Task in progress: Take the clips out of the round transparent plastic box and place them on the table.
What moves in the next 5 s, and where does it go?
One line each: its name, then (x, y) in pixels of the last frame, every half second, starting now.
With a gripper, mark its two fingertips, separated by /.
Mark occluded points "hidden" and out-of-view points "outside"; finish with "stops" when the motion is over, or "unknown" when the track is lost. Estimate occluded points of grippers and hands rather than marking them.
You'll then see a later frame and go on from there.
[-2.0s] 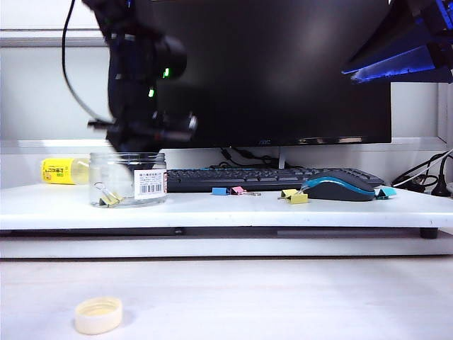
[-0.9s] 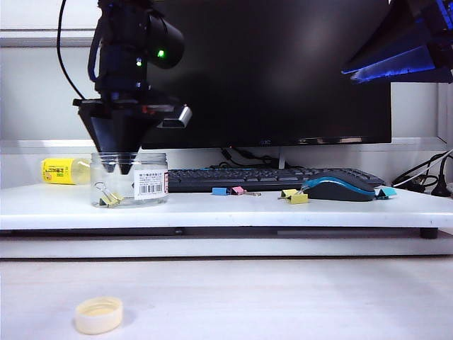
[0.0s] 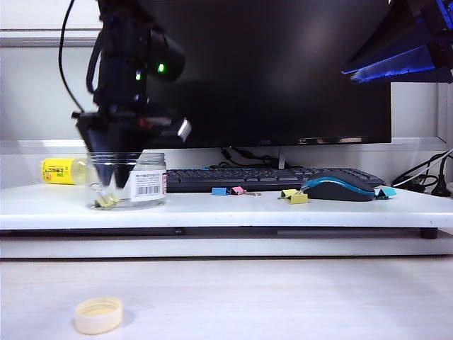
round transparent plastic box: (126, 181) (107, 183) (102, 183) (116, 181) (122, 181) (122, 181) (112, 181) (106, 182) (99, 183) (95, 183) (108, 181)
yellow binder clip: (105, 199) (82, 202) (77, 203) (92, 200) (98, 199) (98, 199) (89, 200) (81, 201) (72, 202) (65, 202) (87, 190)
robot's left gripper: (109, 185)/(123, 188) (92, 209)/(99, 212) (92, 214)/(94, 215) (126, 186)/(129, 187) (127, 168)/(130, 169) (102, 172)/(105, 173) (84, 179)/(95, 182) (92, 182)/(103, 184) (81, 208)/(92, 210) (76, 216)/(83, 219) (99, 194)/(106, 197)

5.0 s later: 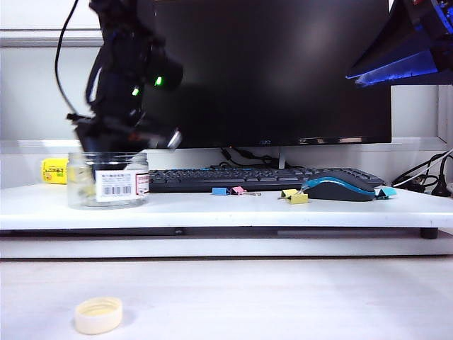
yellow binder clip: (87, 190) (117, 162) (153, 120) (224, 121) (232, 172) (245, 186) (253, 194) stops
robot's left gripper: (100, 193)/(107, 196) (126, 167)/(134, 169) (156, 119)/(165, 118) (228, 118)/(236, 115) (238, 172)/(246, 170) (242, 178)/(255, 176) (238, 156)/(252, 153) outside outside outside outside
robot's right gripper: (347, 72)/(355, 81) (347, 72)/(355, 81) (353, 78)/(362, 86) (360, 83)/(369, 90) (364, 87)/(373, 93) (365, 88)/(374, 95) (367, 89)/(377, 96) (366, 36)/(375, 43) outside outside outside

